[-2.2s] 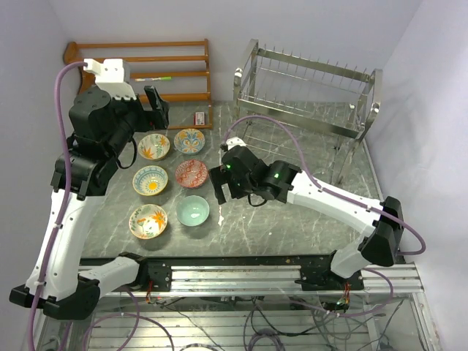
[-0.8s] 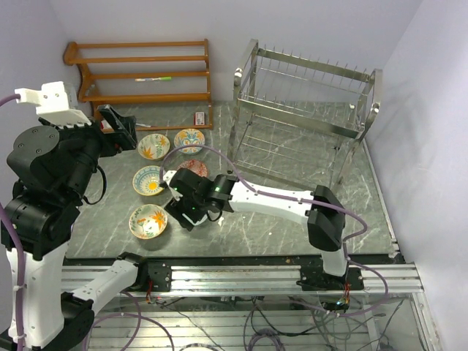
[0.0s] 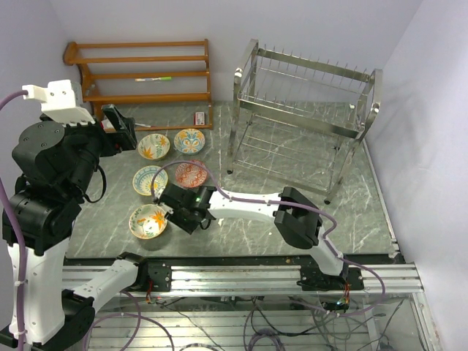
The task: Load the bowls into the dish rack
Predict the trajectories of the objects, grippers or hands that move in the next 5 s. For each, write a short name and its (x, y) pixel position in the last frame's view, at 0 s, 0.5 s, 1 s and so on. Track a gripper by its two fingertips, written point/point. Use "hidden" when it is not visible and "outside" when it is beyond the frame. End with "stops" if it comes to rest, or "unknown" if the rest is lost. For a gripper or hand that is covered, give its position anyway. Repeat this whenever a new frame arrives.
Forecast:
pale green bowl: hidden hidden (210, 208) (225, 207) (234, 185) (244, 157) (254, 133) (257, 123) stops
robot's left gripper: (96, 121)/(132, 118) (98, 122)/(134, 119) (102, 119)/(137, 115) (103, 117)/(138, 114) (107, 112)/(142, 110) (103, 109)/(139, 107) (103, 109)/(139, 107) (105, 116)/(140, 116) (107, 118)/(143, 119) stops
robot's right gripper: (186, 230)/(190, 224) (187, 227)/(188, 226) (201, 211)/(201, 210) (220, 204)/(220, 204) (232, 179)/(232, 180) (244, 154)/(244, 154) (259, 128)/(259, 128) (261, 112)/(261, 112) (261, 114)/(261, 114) (259, 116)/(260, 117) (259, 114)/(261, 120)

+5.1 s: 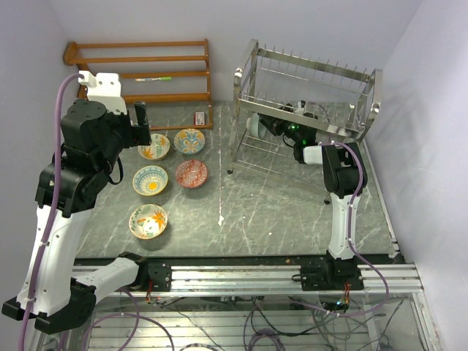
red and blue zigzag bowl: (191, 173) (191, 173) (191, 173) (191, 173) hidden hidden hidden hidden (200, 178) (214, 186) (232, 183)
robot's left gripper: (110, 119)/(145, 121) (110, 119)/(146, 121) (111, 117)/(146, 119) (110, 117)/(145, 116) (80, 114)/(119, 108) (50, 118)/(93, 108) (43, 123)/(86, 112) (41, 125)/(85, 114) (44, 122)/(88, 111) (47, 120)/(91, 110) (50, 115)/(93, 105)
robot's right gripper: (259, 113)/(261, 120) (263, 116)/(265, 123) (247, 140)/(247, 145) (209, 177)/(213, 178) (179, 184)/(193, 177) (172, 200)/(185, 189) (181, 193)/(190, 183) (187, 187)/(189, 184) (186, 192)/(186, 192) (207, 203)/(208, 203) (226, 183)/(226, 183)

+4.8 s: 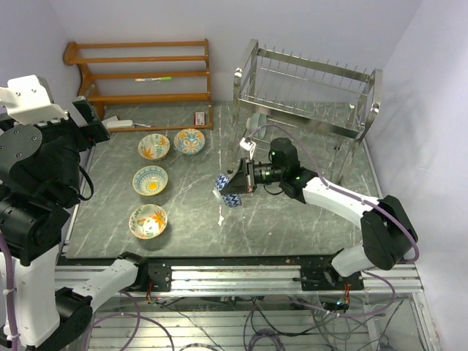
red and blue zigzag bowl: (228, 190) (240, 173) (252, 156) (260, 139) (271, 128) stops
robot's left gripper: (50, 116)/(93, 107) (48, 113)/(92, 104) (52, 108)/(96, 100) (52, 108)/(96, 100) (52, 111)/(96, 105) (54, 113)/(98, 108) (60, 111)/(104, 107) (62, 112)/(105, 108) (61, 113)/(104, 109) (63, 112)/(106, 108) (68, 109)/(110, 106)
robot's right gripper: (221, 193)/(221, 192) (237, 170)/(237, 171) (252, 151)/(252, 151) (260, 131)/(260, 132) (274, 121)/(274, 121) (275, 118)/(275, 119) (274, 116)/(274, 117) (271, 118)/(271, 119) (272, 116)/(272, 119) (273, 115)/(274, 123) (276, 116)/(278, 126)

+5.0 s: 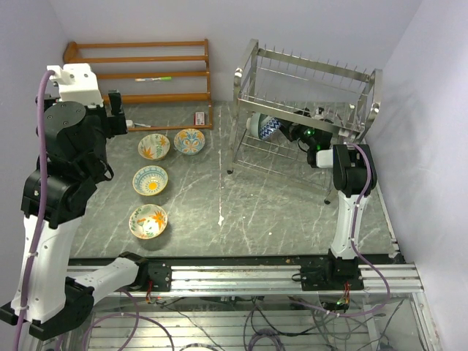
pale green bowl: (257, 125) (257, 125) (256, 126) (252, 129) (241, 145) stops
red and blue zigzag bowl: (268, 127) (266, 127) (264, 128) (261, 131) (251, 146) stops
metal dish rack: (304, 121) (304, 121) (304, 121) (301, 123) (294, 134) stops
robot's left gripper: (68, 109)/(110, 106) (68, 109)/(110, 105) (70, 108)/(112, 104) (76, 107)/(117, 103) (76, 107)/(116, 102) (69, 108)/(111, 103) (69, 108)/(111, 103) (71, 110)/(112, 105) (73, 110)/(114, 105) (84, 111)/(123, 106) (91, 117)/(129, 114)
robot's right gripper: (276, 116)/(278, 126) (275, 104)/(278, 112) (274, 104)/(275, 111) (268, 124)/(266, 132) (260, 135)/(258, 142) (256, 132)/(258, 138) (260, 130)/(258, 136) (258, 145)/(255, 150) (247, 178)/(250, 180) (257, 215)/(261, 215) (244, 232)/(251, 226)

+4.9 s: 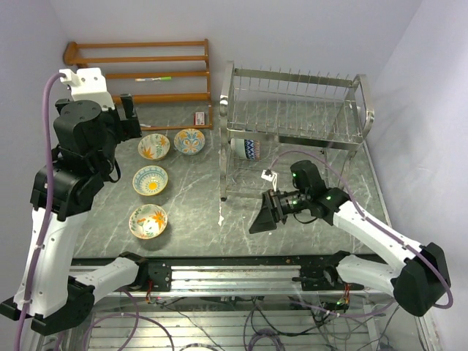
cream bowl with orange flower: (148, 222) (148, 222) (148, 222) (148, 222) (148, 222) (152, 223) (187, 224) (203, 224) stops
robot's left gripper: (92, 116)/(130, 112) (57, 101)/(98, 90) (73, 140)/(110, 133) (64, 156)/(102, 150) (65, 164)/(103, 159) (64, 164)/(103, 160) (69, 165)/(107, 161) (73, 163)/(110, 160) (74, 162)/(112, 159) (73, 162)/(111, 160) (70, 167)/(108, 165)
robot's right gripper: (249, 231)/(255, 226) (204, 240)/(214, 227) (167, 218)/(182, 208) (158, 224)/(173, 216) (162, 221)/(173, 216) (162, 217)/(164, 217) (205, 220)/(206, 220) (217, 219)/(223, 217) (201, 223)/(216, 216) (186, 243)/(199, 233) (198, 239)/(202, 235)

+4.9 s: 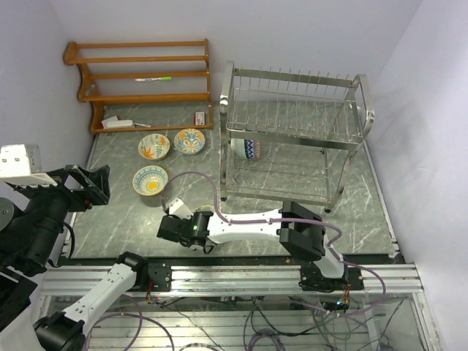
cream bowl with orange flower: (205, 223) (216, 227) (233, 230) (239, 212) (245, 192) (251, 177) (260, 167) (268, 158) (270, 150) stops
robot's left gripper: (70, 167)/(108, 165) (70, 168)/(108, 166) (75, 163)/(113, 162) (85, 158)/(122, 157) (83, 154)/(120, 153) (93, 143)/(129, 141) (104, 134)/(139, 133) (110, 134)/(144, 132) (116, 132)/(149, 130) stops
robot's right gripper: (198, 239)/(202, 235) (205, 234)/(206, 233) (221, 234)/(222, 234) (237, 216)/(238, 216) (239, 188)/(240, 189) (253, 171)/(253, 171) (261, 162)/(261, 163) (272, 151)/(272, 151) (275, 139)/(275, 139) stops

